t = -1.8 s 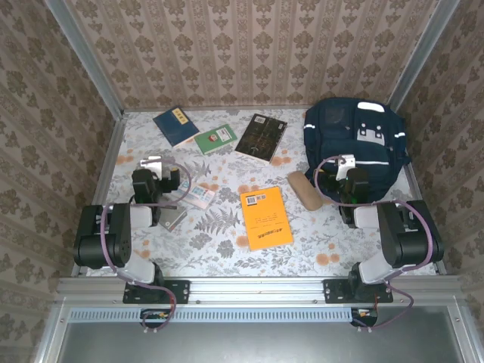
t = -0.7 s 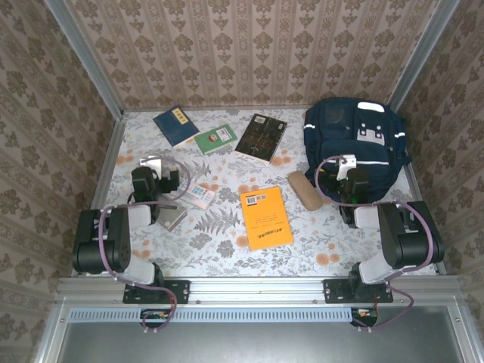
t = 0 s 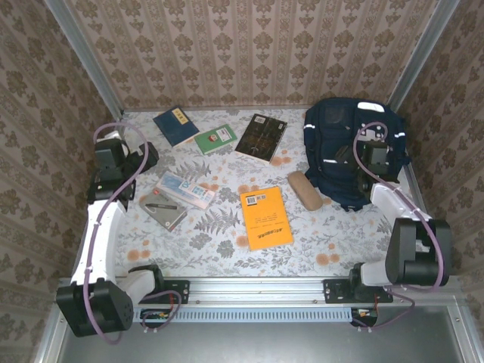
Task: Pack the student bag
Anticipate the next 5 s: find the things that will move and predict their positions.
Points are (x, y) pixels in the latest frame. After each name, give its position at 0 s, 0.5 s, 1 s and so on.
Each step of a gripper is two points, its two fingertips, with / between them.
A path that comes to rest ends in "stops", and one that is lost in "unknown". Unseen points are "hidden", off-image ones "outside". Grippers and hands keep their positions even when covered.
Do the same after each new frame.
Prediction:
navy backpack: (355, 150) (343, 150) (332, 154) (321, 157) (306, 151) (301, 152) (298, 153) (298, 153) (298, 153) (298, 153) (295, 144)
tan glasses case: (305, 191) (289, 192) (265, 191) (242, 191) stops
orange book: (266, 218) (265, 218) (254, 221) (242, 225) stops
black book: (261, 138) (261, 138) (259, 136) (256, 135) (248, 124) (240, 122) (237, 121) stops
small green book: (216, 139) (216, 139) (214, 138) (213, 138) (204, 131) stops
robot's left gripper: (122, 162)/(148, 149) (138, 166)/(164, 155) (152, 165)/(179, 157) (192, 159)/(220, 158) (199, 162)/(227, 163) (210, 163)/(238, 165) (247, 171)/(273, 177) (264, 182)/(288, 189) (260, 184)/(284, 190) (258, 187)/(279, 192) (267, 186)/(277, 189)
robot's right gripper: (344, 154)/(365, 168) (290, 166)/(311, 177) (248, 156)/(270, 162) (299, 172)/(323, 180) (260, 181)/(284, 184) (257, 169)/(281, 170) (305, 171)/(329, 177) (314, 178)/(328, 183) (309, 191)/(318, 202) (311, 187)/(311, 188) (313, 166)/(314, 166)

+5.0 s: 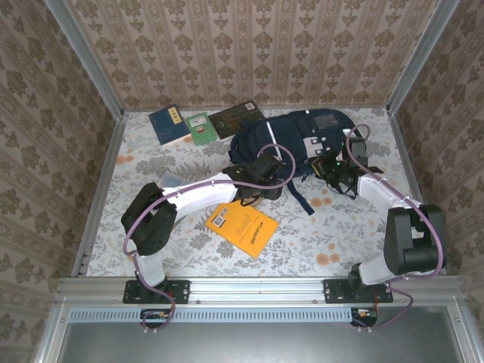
robot's left gripper: (267, 186)/(277, 189) (286, 183)/(292, 185) (289, 182)/(295, 184) (294, 175)/(300, 178) (298, 169)/(298, 169) (276, 172)/(276, 172) (287, 173)/(291, 175) (297, 168)/(302, 170) (300, 163)/(300, 163) (281, 165)/(281, 165) (256, 172)/(256, 172)
robot's right gripper: (313, 165)/(314, 166) (312, 163)/(312, 163) (311, 157)/(311, 158) (311, 156)/(311, 157) (311, 156)/(311, 156) (314, 155)/(314, 156) (313, 153)/(314, 154) (313, 150)/(313, 151) (313, 150)/(313, 151) (313, 152)/(313, 153) (317, 153)/(317, 154)

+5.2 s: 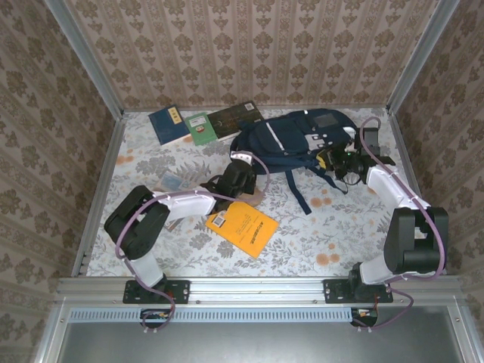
navy backpack: (296, 141) (306, 148) (318, 156) (318, 156) (320, 155) (322, 154) (327, 155) (330, 156) (330, 156) (330, 156) (340, 155)
robot's left gripper: (248, 173)/(248, 173) (255, 182)/(255, 182) (286, 195)/(286, 195) (285, 198)/(285, 198) (281, 196)/(281, 196) (275, 192)/(275, 192) (259, 169)/(259, 169) (263, 171)/(264, 171) (259, 166)/(266, 167) (256, 169)/(265, 169) (273, 169)/(283, 168)
robot's right gripper: (319, 157)/(319, 158) (329, 158)/(334, 171) (327, 173)/(339, 190) (308, 191)/(318, 204) (316, 193)/(317, 193) (321, 191)/(321, 191) (340, 189)/(340, 189) (346, 185)/(348, 188) (320, 181)/(327, 188) (289, 185)/(297, 189) (313, 189)/(320, 195)

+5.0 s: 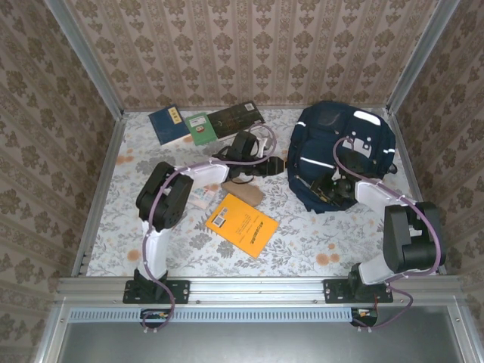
robot's left gripper: (274, 169)/(284, 168) (285, 181)/(294, 179) (289, 180)/(297, 177) (288, 180)/(296, 177) (285, 174)/(293, 170) (289, 178)/(296, 174) (285, 182)/(293, 179) (288, 180)/(295, 176) (288, 186)/(295, 182) (289, 186)/(296, 183) (290, 179)/(296, 175)

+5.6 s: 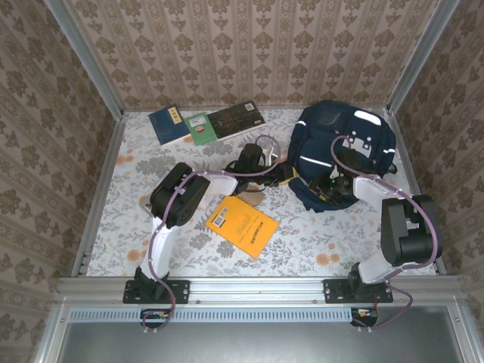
navy backpack: (341, 155) (341, 155) (341, 155) (341, 155) (340, 155) (338, 158) (337, 160) (335, 161) stops
robot's left gripper: (292, 178)/(296, 175) (293, 178)/(297, 175) (295, 181)/(295, 180) (284, 172)/(284, 172) (284, 175)/(284, 175) (295, 188)/(295, 188) (299, 195)/(299, 195) (299, 197)/(299, 197) (303, 201)/(303, 201) stops
robot's right gripper: (311, 189)/(319, 194) (311, 189)/(319, 194) (311, 188)/(319, 194) (312, 188)/(319, 194) (300, 187)/(309, 192) (321, 201)/(330, 207) (325, 194)/(335, 201) (318, 183)/(327, 189) (323, 181)/(329, 190) (321, 192)/(327, 203) (316, 196)/(320, 206)

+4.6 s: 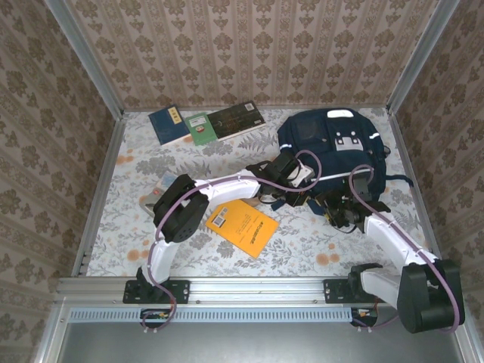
navy backpack: (334, 163) (334, 163) (335, 162) (337, 162) (336, 162) (334, 164) (334, 165) (323, 159) (315, 153) (309, 149) (309, 149)
robot's left gripper: (304, 200)/(304, 200) (303, 200)/(303, 200) (301, 195)/(301, 195) (283, 172)/(283, 172) (285, 178)/(285, 179) (274, 178)/(283, 183) (273, 163)/(286, 168) (246, 167)/(261, 170) (230, 174)/(247, 176) (210, 205)/(225, 199) (213, 214)/(229, 206)
robot's right gripper: (318, 200)/(325, 212) (318, 200)/(319, 203) (327, 202)/(328, 202) (328, 202)/(329, 203) (323, 205)/(323, 205) (314, 191)/(320, 200) (335, 182)/(348, 190) (305, 191)/(316, 196) (265, 167)/(276, 172) (265, 178)/(280, 178) (264, 215)/(283, 211)

